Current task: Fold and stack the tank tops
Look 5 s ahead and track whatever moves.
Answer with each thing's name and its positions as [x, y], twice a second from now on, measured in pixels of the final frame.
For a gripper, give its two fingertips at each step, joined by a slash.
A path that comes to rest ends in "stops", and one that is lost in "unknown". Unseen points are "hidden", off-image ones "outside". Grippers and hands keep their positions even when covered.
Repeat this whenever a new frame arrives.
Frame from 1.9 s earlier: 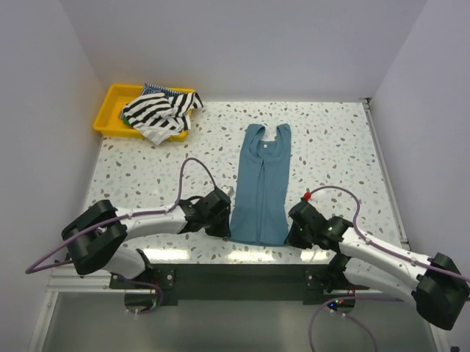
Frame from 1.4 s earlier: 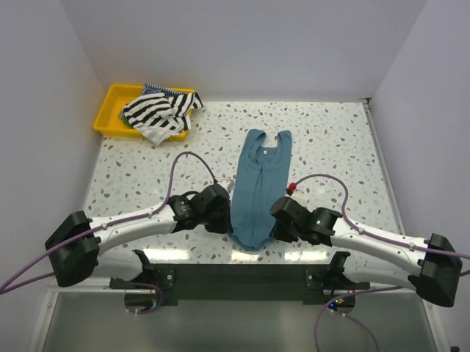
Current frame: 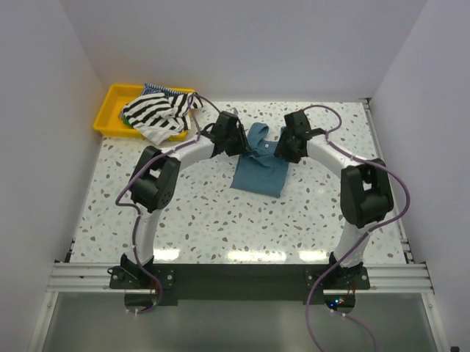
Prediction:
teal tank top: [261, 163] [261, 163] [261, 163] [252, 185] [247, 205] [247, 206] [248, 206] [249, 205] stops
robot's left gripper: [243, 151]/[250, 149] [236, 152]/[244, 150] [238, 170]/[244, 168] [221, 173]/[228, 170] [216, 185]/[223, 183] [226, 198]/[232, 197] [228, 220]/[233, 220] stops
robot's right gripper: [277, 156]/[286, 159] [270, 161]/[281, 164] [260, 163]/[273, 166] [244, 195]/[261, 192] [239, 207]/[260, 203] [238, 166]/[253, 167] [237, 166]/[242, 167] [237, 162]/[238, 162] [237, 157]/[237, 157] [238, 154]/[239, 154] [238, 153]/[250, 155]

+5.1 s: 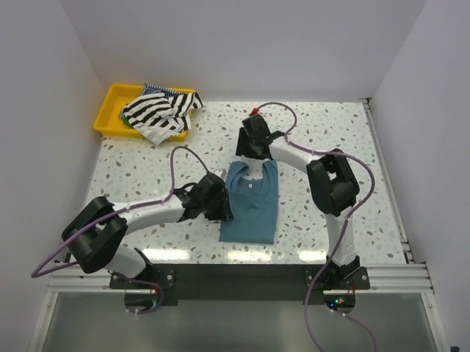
teal tank top: [250, 203] [250, 203] [250, 203] [250, 203] [250, 203] [249, 203] [246, 201] [249, 179] [250, 172] [252, 174] [253, 176]
robot's left gripper: [227, 217]/[232, 217] [221, 216]/[235, 216] [217, 238]/[230, 238] [217, 239]/[227, 237] [222, 236]/[227, 235] [221, 242]/[221, 242] [219, 232]/[219, 232] [231, 150]/[235, 148] [225, 143]/[232, 140] [231, 184]/[231, 184] [228, 184]/[231, 184]
robot's right gripper: [239, 153]/[251, 155] [264, 185]/[276, 187] [271, 237]/[281, 239] [269, 238]/[278, 242] [268, 240]/[272, 242] [272, 245]/[272, 245] [259, 233]/[259, 233] [270, 157]/[276, 160] [269, 151]/[280, 155] [270, 181]/[277, 183] [273, 172]/[286, 175]

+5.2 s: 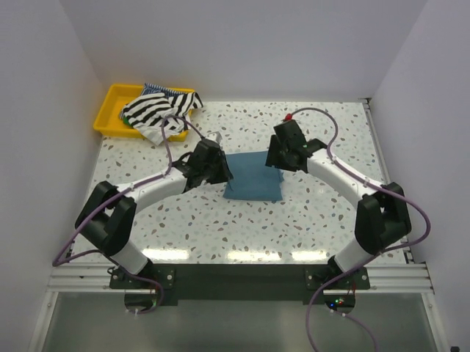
teal tank top: [253, 176] [253, 176] [255, 177] [284, 185] [327, 204] [354, 212] [359, 213] stops
robot's left gripper: [228, 177]/[232, 177] [214, 173]/[222, 171] [213, 183]/[221, 181] [214, 179]/[221, 177] [217, 180]/[223, 179] [219, 182]/[225, 180] [219, 180]/[225, 179] [218, 173]/[225, 171] [185, 132]/[197, 126] [161, 106]/[172, 98] [165, 112]/[169, 109]
robot's right gripper: [268, 164]/[282, 166] [250, 173]/[266, 171] [251, 178]/[268, 177] [278, 181]/[297, 190] [326, 201]/[339, 218] [356, 210]/[365, 230] [369, 203]/[379, 223] [344, 170]/[360, 190] [241, 163]/[266, 166] [224, 177]/[247, 173] [225, 181]/[247, 177]

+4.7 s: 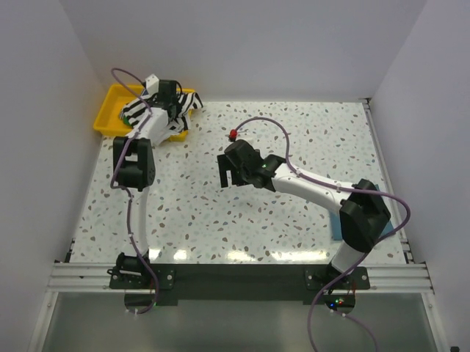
black-and-white striped tank top: [160, 115] [161, 115] [164, 97] [191, 90] [229, 139] [244, 174] [245, 175] [250, 175] [256, 175] stops
robot's left gripper: [164, 114]/[173, 107] [165, 109]/[167, 108] [153, 63]/[154, 62] [177, 38]/[178, 38] [199, 76]/[205, 73] [208, 142]/[216, 137] [218, 180]/[222, 179] [216, 147]/[216, 147] [221, 117]/[231, 114] [247, 192]/[258, 195] [249, 215]/[260, 221]
robot's right gripper: [224, 180]/[247, 175] [225, 181]/[247, 177] [227, 180]/[250, 175] [254, 156]/[278, 157] [272, 153]/[297, 156] [282, 169]/[302, 171] [287, 176]/[294, 177] [297, 181]/[297, 181] [249, 210]/[269, 206] [289, 180]/[307, 184] [290, 186]/[305, 189]

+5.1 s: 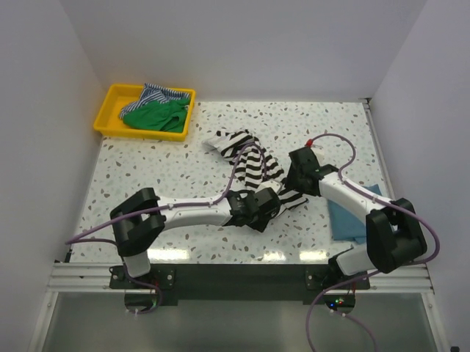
black-and-white striped tank top: [258, 175] [258, 175] [254, 176] [248, 176] [247, 176] [249, 167] [253, 147] [243, 149] [238, 84] [252, 128] [259, 176]
robot's left gripper: [252, 218]/[263, 224] [254, 217]/[258, 220] [233, 204]/[233, 204] [215, 204]/[215, 204] [215, 201]/[215, 201] [202, 170]/[202, 170] [150, 89]/[150, 89] [186, 62]/[186, 62] [172, 24]/[172, 24] [198, 142]/[198, 142] [199, 206]/[199, 206]
robot's right gripper: [290, 185]/[305, 189] [289, 186]/[303, 189] [290, 189]/[302, 192] [275, 208]/[287, 209] [281, 211]/[283, 212] [302, 168]/[302, 168] [360, 102]/[360, 102] [313, 76]/[313, 76] [313, 49]/[313, 49] [304, 174]/[304, 174] [307, 224]/[307, 224]

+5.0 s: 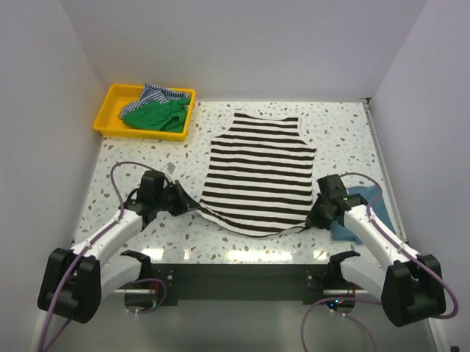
black-and-white striped tank top: [259, 176] [258, 178] [258, 178] [258, 178] [260, 179] [266, 183] [269, 185] [268, 186] [265, 186] [245, 186] [236, 183]
robot's left gripper: [199, 206]/[199, 206] [190, 215]/[199, 211] [189, 157]/[197, 153] [157, 130]/[164, 125] [159, 130]/[166, 124] [173, 143]/[179, 138] [197, 165]/[204, 161] [203, 159]/[209, 156] [207, 156]/[207, 156] [184, 139]/[184, 139] [180, 136]/[180, 136]
robot's right gripper: [307, 224]/[307, 224] [310, 233]/[324, 242] [234, 211]/[244, 210] [193, 222]/[197, 221] [194, 224]/[199, 223] [206, 230]/[206, 230] [225, 239]/[225, 239] [226, 239]/[226, 239] [228, 238]/[228, 238] [198, 239]/[198, 239] [198, 235]/[198, 235]

